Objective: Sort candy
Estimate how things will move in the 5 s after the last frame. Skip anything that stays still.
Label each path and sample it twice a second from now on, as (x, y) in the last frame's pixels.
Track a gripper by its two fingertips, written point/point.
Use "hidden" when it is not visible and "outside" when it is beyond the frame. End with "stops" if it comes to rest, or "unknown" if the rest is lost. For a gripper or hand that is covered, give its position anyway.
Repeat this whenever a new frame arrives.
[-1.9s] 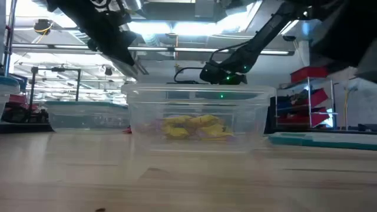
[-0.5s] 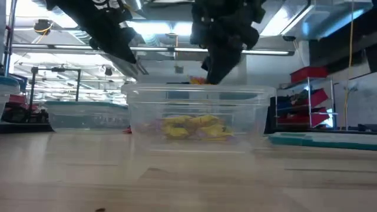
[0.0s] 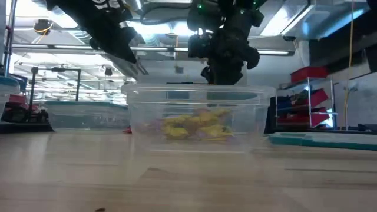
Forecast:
right gripper: (211, 110)/(220, 110) (210, 110)/(223, 110) (209, 99)/(222, 99) (218, 108)/(229, 108) (221, 116)/(231, 116) (221, 121)/(230, 121) (222, 108)/(229, 108) (221, 91)/(227, 91) (230, 118)/(239, 118) (224, 120)/(233, 120) (222, 114)/(229, 114)

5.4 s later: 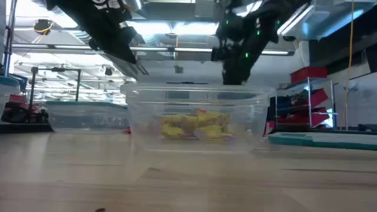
left gripper: (137, 62)/(133, 63) (137, 62)/(133, 63) (137, 62)/(133, 63) (137, 62)/(133, 63) (137, 62)/(133, 63) (137, 62)/(133, 63) (136, 62)/(133, 63) (136, 62)/(133, 63) (136, 62)/(133, 63) (136, 62)/(133, 63) (122, 72)/(118, 73)
right gripper: (221, 110)/(227, 110) (198, 108)/(204, 110) (181, 111)/(190, 112) (193, 87)/(200, 87) (230, 114)/(239, 114) (231, 118)/(240, 118) (223, 112)/(231, 113) (214, 107)/(221, 108) (203, 88)/(211, 88) (189, 84)/(196, 84) (189, 73)/(194, 74)

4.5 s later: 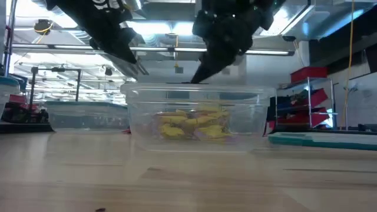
yellow wrapped candy: hidden hidden hidden hidden hidden hidden hidden hidden hidden (188, 84) (179, 105)
left gripper: (136, 62)/(133, 63) (122, 72)/(118, 73) (124, 71)/(120, 71) (129, 66)/(125, 67) (131, 65)/(128, 65) (132, 65)/(129, 66) stops
right gripper: (189, 84)/(196, 84) (189, 73)/(194, 74) (202, 100)/(210, 100) (204, 113)/(214, 113) (207, 119)/(217, 119) (209, 117)/(219, 117) (208, 117)/(218, 117) (210, 119)/(217, 119) (213, 111)/(219, 111) (195, 91)/(201, 91) (182, 106)/(189, 106)

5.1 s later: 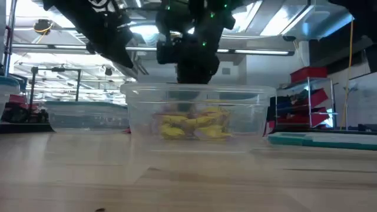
yellow wrapped candy: hidden hidden hidden hidden hidden hidden hidden hidden (204, 88) (214, 109) (213, 109)
right gripper: (180, 111)/(187, 111) (177, 101)/(183, 101) (174, 90)/(180, 91) (178, 85)/(184, 86) (204, 104)/(213, 104) (212, 120)/(222, 120) (212, 116)/(219, 116) (205, 97)/(211, 97) (203, 88)/(209, 88) (210, 98)/(217, 99) (198, 86)/(204, 88)

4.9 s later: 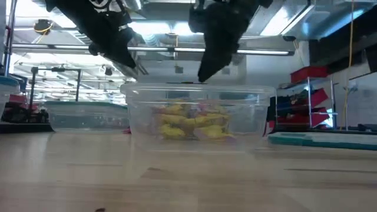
left gripper: (135, 67)/(132, 68) (136, 67)/(133, 68) (137, 65)/(134, 65) (137, 64)/(134, 65) (138, 62)/(134, 63) (138, 60)/(134, 61) (138, 64)/(134, 65) (138, 70)/(135, 71) (138, 76)/(135, 77) (146, 75)/(142, 74) (152, 76)/(147, 77)
right gripper: (198, 79)/(203, 82) (198, 111)/(208, 112) (183, 83)/(191, 84) (166, 73)/(170, 77) (223, 70)/(229, 73) (281, 67)/(287, 69) (309, 72)/(319, 69) (330, 80)/(344, 71) (350, 88)/(370, 73) (281, 79)/(292, 88) (233, 84)/(241, 89)

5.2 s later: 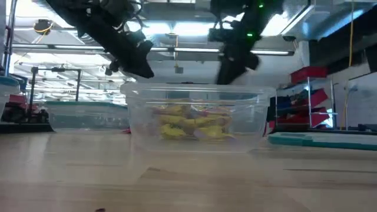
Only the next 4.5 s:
clear plastic container: (198, 118) (196, 117) (194, 116) (193, 115) (193, 115) (193, 115) (193, 115) (193, 115) (180, 116) (160, 116)
yellow wrapped candy: (210, 120) (209, 120) (207, 120) (206, 120) (206, 120) (206, 120) (206, 120) (206, 120) (197, 119) (182, 119)
yellow wrapped candy: (172, 116) (169, 116) (166, 116) (163, 115) (163, 115) (163, 115) (163, 115) (163, 115) (155, 115) (143, 115)
yellow wrapped candy: (212, 115) (211, 114) (210, 114) (209, 114) (209, 114) (209, 114) (209, 114) (209, 114) (200, 114) (185, 114)
yellow wrapped candy: (174, 109) (172, 108) (171, 107) (169, 107) (169, 107) (169, 107) (169, 107) (169, 107) (162, 107) (150, 107)
yellow wrapped candy: (213, 110) (212, 109) (212, 109) (211, 108) (211, 108) (211, 108) (211, 108) (211, 108) (202, 108) (188, 109)
magenta candy packet: hidden hidden hidden hidden hidden hidden (187, 59) (184, 70) (164, 100) (136, 136)
left gripper: (154, 77)/(148, 78) (154, 80)/(148, 82) (155, 84)/(148, 86) (155, 88)/(147, 90) (153, 89)/(146, 91) (152, 90)/(144, 91) (152, 88)/(145, 89) (157, 84)/(150, 85) (160, 81)/(153, 83) (160, 81)/(153, 83)
right gripper: (216, 87)/(223, 88) (209, 94)/(219, 96) (202, 101)/(214, 103) (195, 108)/(209, 110) (192, 117)/(203, 118) (194, 119)/(202, 120) (192, 83)/(200, 85) (184, 68)/(195, 71) (172, 82)/(189, 84) (158, 96)/(183, 97)

